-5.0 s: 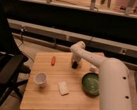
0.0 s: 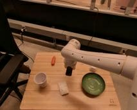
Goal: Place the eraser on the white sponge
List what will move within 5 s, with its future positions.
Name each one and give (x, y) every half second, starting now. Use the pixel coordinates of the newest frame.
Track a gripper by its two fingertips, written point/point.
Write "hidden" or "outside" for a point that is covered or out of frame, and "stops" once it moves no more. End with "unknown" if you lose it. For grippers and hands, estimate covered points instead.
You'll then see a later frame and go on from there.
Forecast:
black eraser: (69, 71) (68, 72) (68, 74) (67, 75) (67, 77) (66, 78) (66, 79) (65, 81) (64, 82) (64, 84) (63, 85)
robot's right gripper: (71, 69)/(70, 68) (70, 72)/(69, 71) (69, 73)/(68, 73) (67, 75)/(66, 75) (66, 76)/(65, 76) (65, 77)/(64, 77) (65, 78)/(64, 78) (64, 80)/(63, 80) (64, 80)/(63, 80) stops

